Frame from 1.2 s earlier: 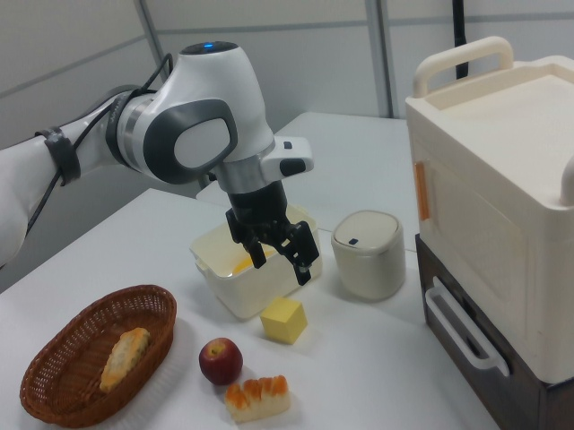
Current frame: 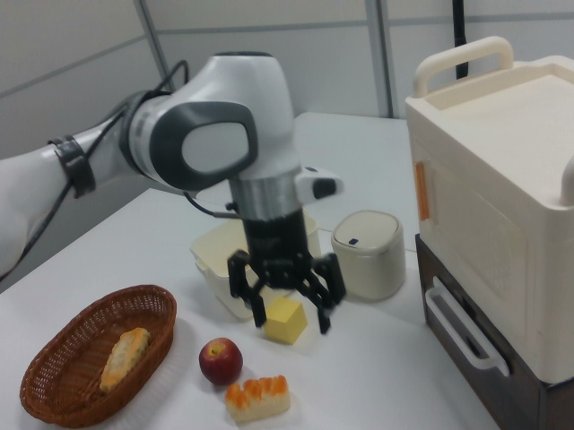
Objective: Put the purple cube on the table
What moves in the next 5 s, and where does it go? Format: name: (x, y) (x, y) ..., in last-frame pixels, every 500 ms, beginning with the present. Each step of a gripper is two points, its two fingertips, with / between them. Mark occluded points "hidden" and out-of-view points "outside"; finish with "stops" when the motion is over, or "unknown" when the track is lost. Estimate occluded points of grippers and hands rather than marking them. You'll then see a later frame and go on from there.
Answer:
gripper: (323, 328)/(265, 323) (381, 421)/(308, 412) outside outside outside outside outside outside outside outside outside

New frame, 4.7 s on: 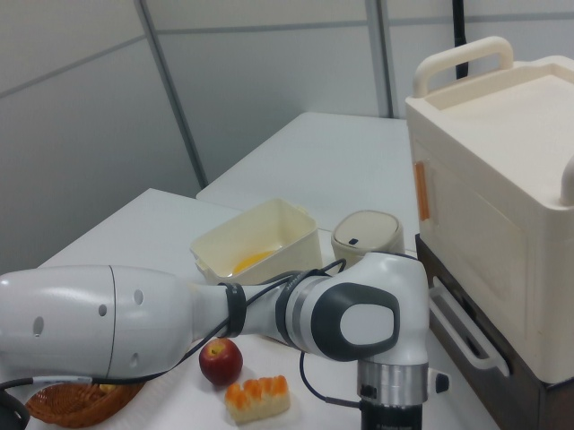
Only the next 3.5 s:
gripper: outside outside outside outside outside outside outside (329, 377)/(297, 371)

